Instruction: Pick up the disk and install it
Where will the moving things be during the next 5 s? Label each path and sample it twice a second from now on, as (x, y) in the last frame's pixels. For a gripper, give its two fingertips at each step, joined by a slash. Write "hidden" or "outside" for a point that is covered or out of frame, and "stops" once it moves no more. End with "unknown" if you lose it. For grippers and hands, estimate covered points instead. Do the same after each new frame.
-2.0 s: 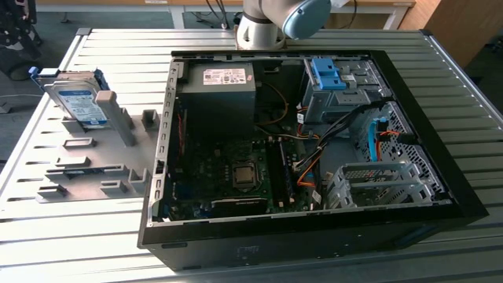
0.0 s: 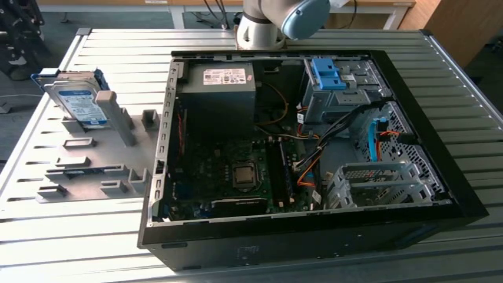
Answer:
gripper: (50, 60)/(40, 75) (53, 64)/(43, 79) (55, 66)/(45, 81) (55, 66)/(45, 81) (55, 66)/(45, 81) (55, 64)/(43, 82) (56, 63)/(42, 83) (57, 62)/(42, 85) (59, 66)/(45, 89) stops

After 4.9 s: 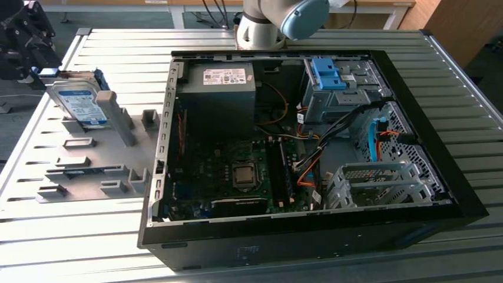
gripper: (60, 69)/(46, 92) (59, 69)/(45, 92) (59, 70)/(46, 93) (60, 72)/(48, 94) (61, 72)/(50, 95) (60, 75)/(49, 97) (62, 77)/(51, 99) (64, 79)/(53, 101) stops

